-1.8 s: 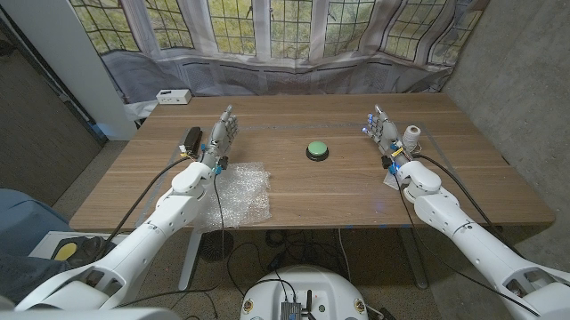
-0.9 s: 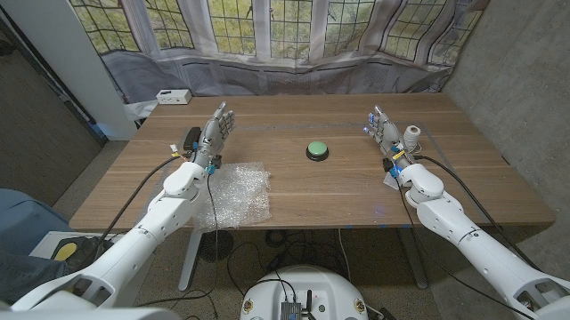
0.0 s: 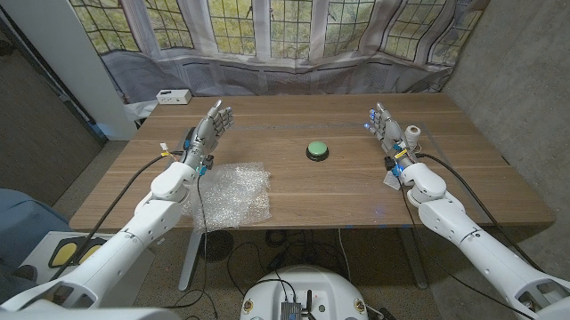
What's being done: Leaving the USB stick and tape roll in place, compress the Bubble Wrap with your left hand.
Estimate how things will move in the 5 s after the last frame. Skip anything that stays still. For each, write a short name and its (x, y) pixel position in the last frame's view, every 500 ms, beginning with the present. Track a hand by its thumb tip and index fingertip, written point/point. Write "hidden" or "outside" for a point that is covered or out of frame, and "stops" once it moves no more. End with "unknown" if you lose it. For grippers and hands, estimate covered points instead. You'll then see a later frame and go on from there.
left robot hand: (220, 100)/(230, 108) (215, 101)/(224, 108) (211, 105)/(221, 109) (208, 109)/(217, 112) (205, 115)/(214, 116) (203, 123)/(209, 122) (202, 131)/(205, 128) (204, 137)/(203, 131) (204, 141)/(201, 129) (206, 144)/(199, 129) (210, 146)/(199, 128)

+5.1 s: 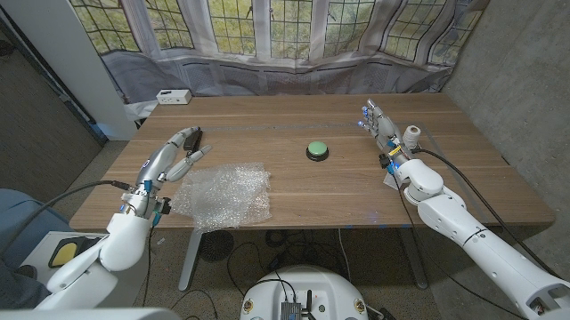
left robot hand: (211, 147)/(199, 128) (219, 151)/(202, 129) (225, 158)/(209, 133) (229, 165)/(215, 139) (232, 173)/(219, 145) (235, 181)/(223, 151) (237, 186)/(226, 156) (239, 189)/(229, 161) (240, 196)/(231, 167) (235, 197)/(228, 172) (230, 196)/(224, 175)

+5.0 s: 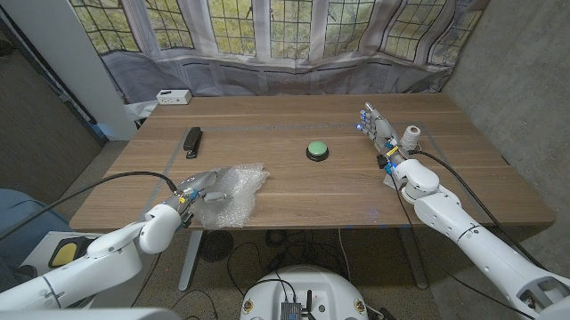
clear bubble wrap sheet: (221, 193) (218, 192) (216, 193) (217, 193) (213, 190) (211, 183) (212, 175) (210, 169) stops
left robot hand: (230, 196)/(224, 175) (226, 194)/(224, 177) (223, 192)/(223, 179) (221, 191)/(223, 176) (218, 186)/(220, 171) (216, 177)/(217, 162) (213, 166)/(214, 150) (212, 159)/(213, 143) (210, 156)/(213, 143) stops

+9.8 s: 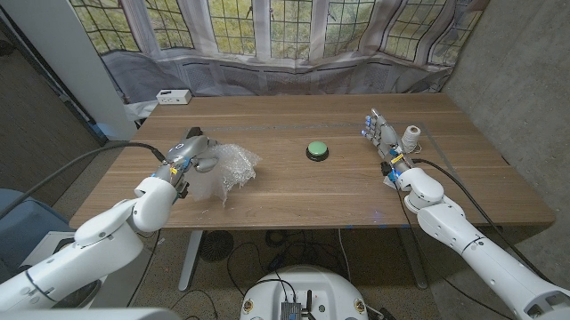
clear bubble wrap sheet: (216, 172) (215, 176) (212, 181) (210, 185) (212, 185) (215, 183) stops
left robot hand: (218, 159)/(219, 146) (218, 164)/(221, 151) (219, 170)/(221, 157) (219, 175)/(221, 161) (221, 177)/(220, 161) (225, 177)/(221, 155) (234, 176)/(223, 153) (241, 172)/(224, 152) (241, 164)/(225, 147) (241, 156)/(226, 140) (242, 147)/(227, 134)
right robot hand: (372, 108)/(367, 117) (372, 111)/(367, 119) (371, 112)/(367, 120) (371, 112)/(366, 121) (371, 114)/(367, 123) (372, 115)/(368, 124) (372, 116)/(368, 125) (372, 118)/(367, 126) (372, 118)/(368, 126) (374, 119)/(369, 127) (377, 119)/(372, 127)

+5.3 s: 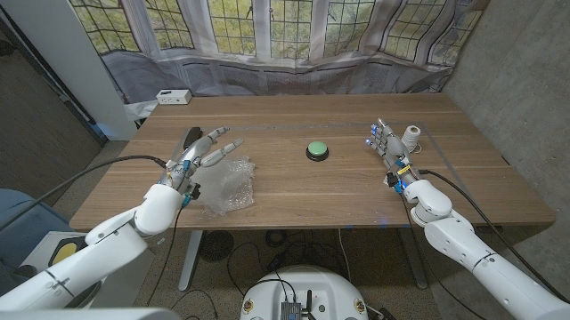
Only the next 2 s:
left robot hand: (243, 140)/(229, 128) (247, 127)/(237, 119) (249, 116)/(243, 111) (248, 104)/(248, 109) (246, 100)/(250, 108)
right robot hand: (379, 118)/(373, 126) (380, 115)/(374, 122) (381, 110)/(374, 116) (380, 106)/(373, 113) (377, 104)/(371, 111)

